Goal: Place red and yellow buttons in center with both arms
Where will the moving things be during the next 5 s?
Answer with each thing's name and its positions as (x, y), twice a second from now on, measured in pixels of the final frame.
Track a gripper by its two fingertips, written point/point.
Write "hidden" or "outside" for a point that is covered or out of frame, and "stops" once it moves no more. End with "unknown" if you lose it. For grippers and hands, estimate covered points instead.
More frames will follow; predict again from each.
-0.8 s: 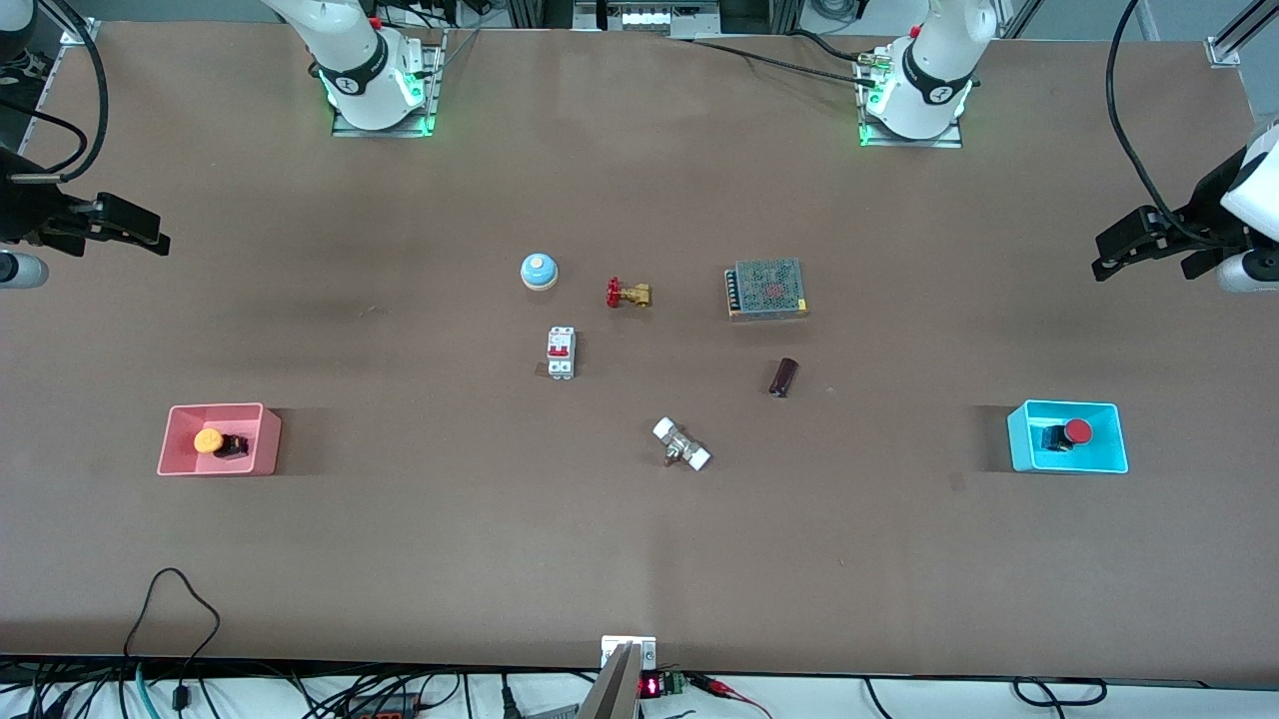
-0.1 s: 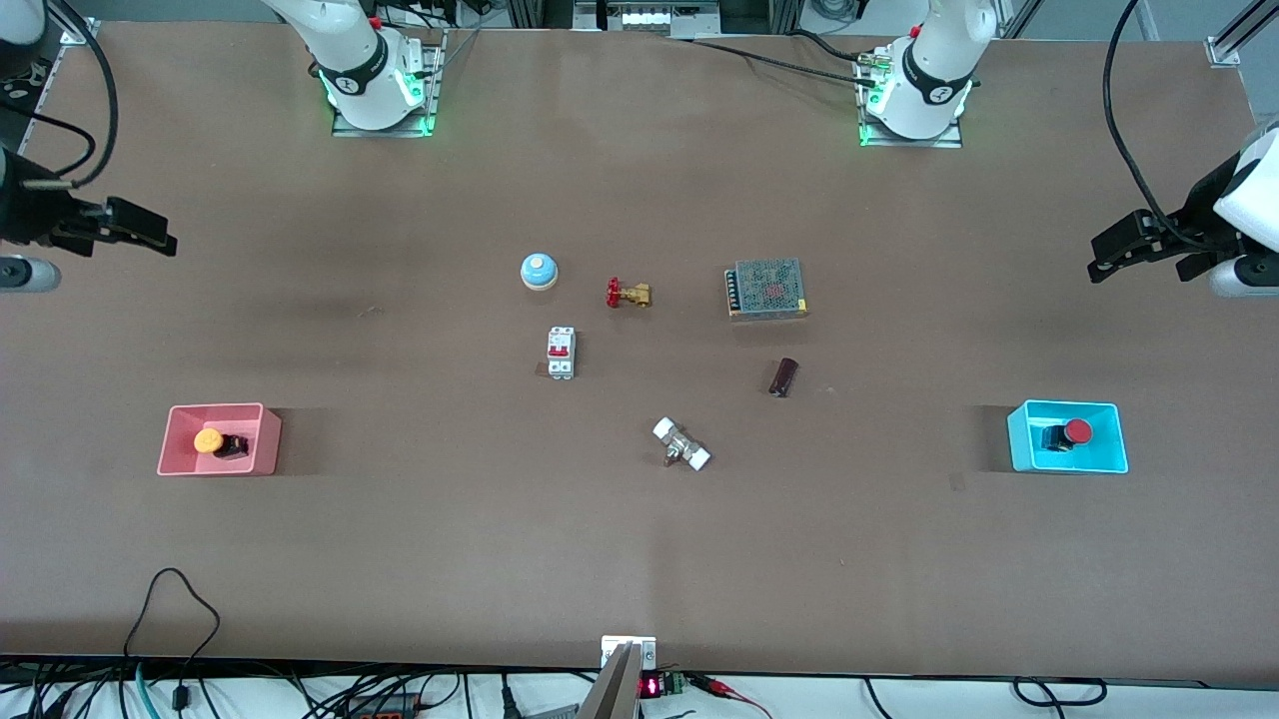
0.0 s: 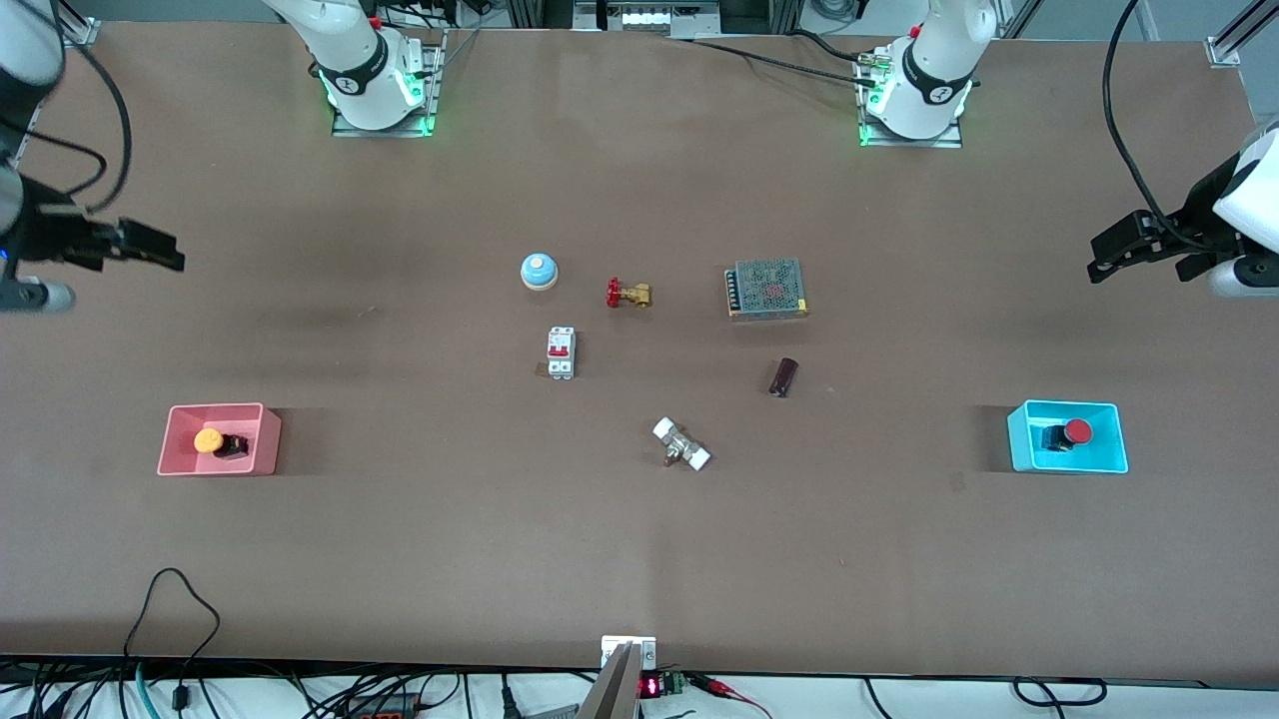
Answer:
robot's left gripper: (1093, 276)/(1175, 275) (1091, 278)/(1172, 277) (1096, 306)/(1174, 305) (1104, 351)/(1174, 348) (1102, 390)/(1167, 391) (1069, 417)/(1128, 419) (1053, 424)/(1106, 427) (1057, 429)/(1097, 431) (1065, 433)/(1089, 435) (1085, 438)/(1110, 440) (1079, 412)/(1106, 414)
robot's right gripper: (103, 265)/(177, 266) (140, 361)/(203, 367) (167, 411)/(226, 410) (174, 431)/(232, 426) (163, 433)/(221, 429) (168, 435)/(226, 431) (178, 440)/(235, 436) (187, 441)/(243, 436) (188, 445)/(241, 440) (201, 445)/(236, 442) (205, 447)/(230, 445)

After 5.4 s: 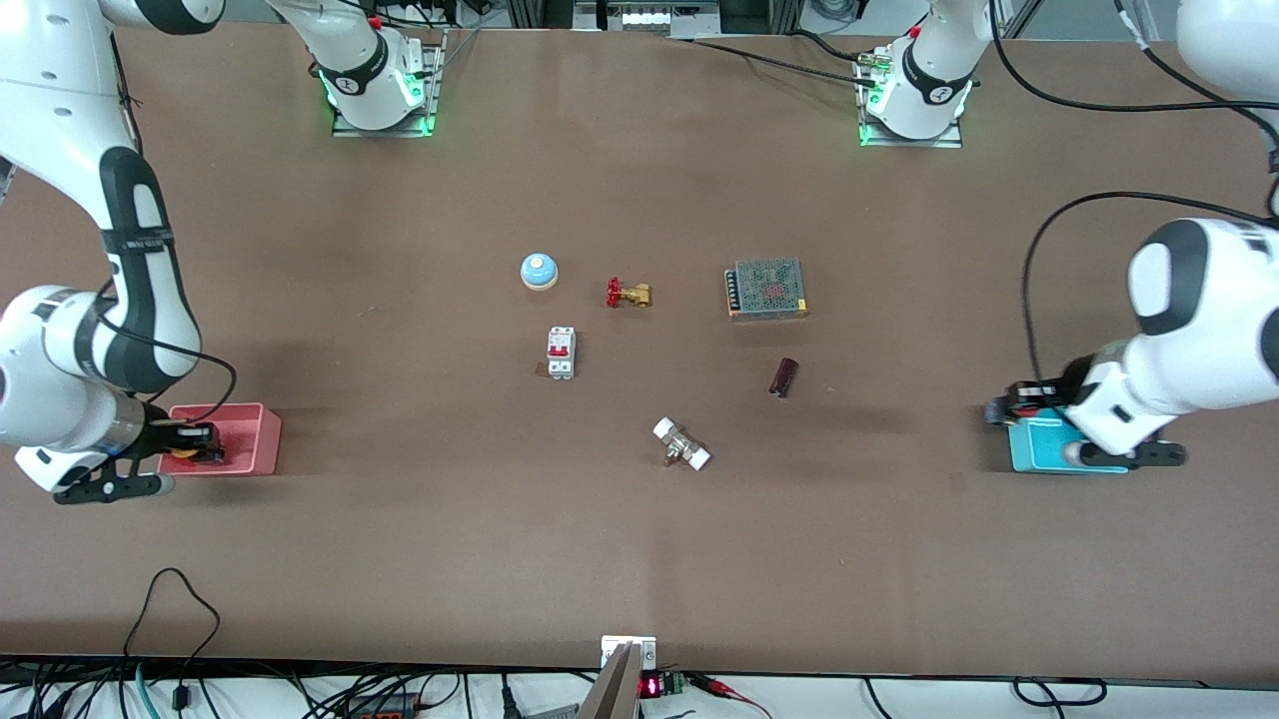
yellow push button: (198, 445) (288, 426) (379, 407) (470, 388) stops
red push button: (1011, 407) (957, 405) (903, 403) (849, 401) stops
robot's left gripper: (1008, 403)/(1034, 403) (914, 395)/(939, 392) (845, 400)/(868, 395) (840, 399)/(862, 394) (838, 406)/(871, 400) (889, 408)/(940, 397) (967, 392)/(1031, 381) (1008, 370)/(1078, 364) (1069, 312)/(1147, 308) (1092, 279)/(1174, 275) (1102, 254)/(1187, 253)
robot's right gripper: (187, 450)/(213, 447) (182, 418)/(210, 414) (370, 402)/(396, 400) (455, 392)/(480, 392) (450, 390)/(474, 390) (453, 391)/(477, 392) (438, 398)/(482, 400) (394, 398)/(457, 401) (297, 372)/(366, 381) (137, 337)/(209, 347) (77, 286)/(158, 288)

